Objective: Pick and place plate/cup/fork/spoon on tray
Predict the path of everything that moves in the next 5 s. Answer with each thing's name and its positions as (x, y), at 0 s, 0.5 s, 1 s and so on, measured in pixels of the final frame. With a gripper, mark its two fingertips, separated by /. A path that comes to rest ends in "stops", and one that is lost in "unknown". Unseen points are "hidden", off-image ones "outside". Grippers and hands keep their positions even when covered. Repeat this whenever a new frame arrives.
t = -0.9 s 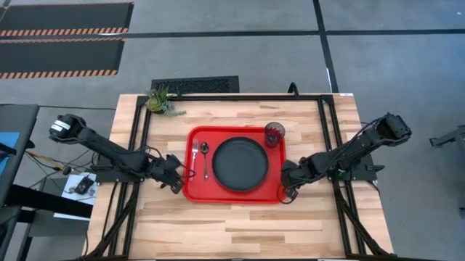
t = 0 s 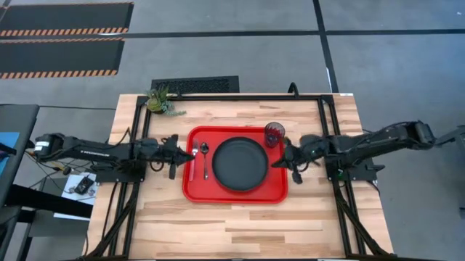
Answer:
robot's left gripper: (195, 158)/(195, 158) (195, 146)/(195, 146) (191, 144)/(191, 144) (185, 141)/(185, 141) (181, 138)/(181, 138) stops
robot's right gripper: (271, 168)/(271, 168) (277, 146)/(277, 145) (284, 146)/(284, 146) (291, 142)/(291, 142) stops

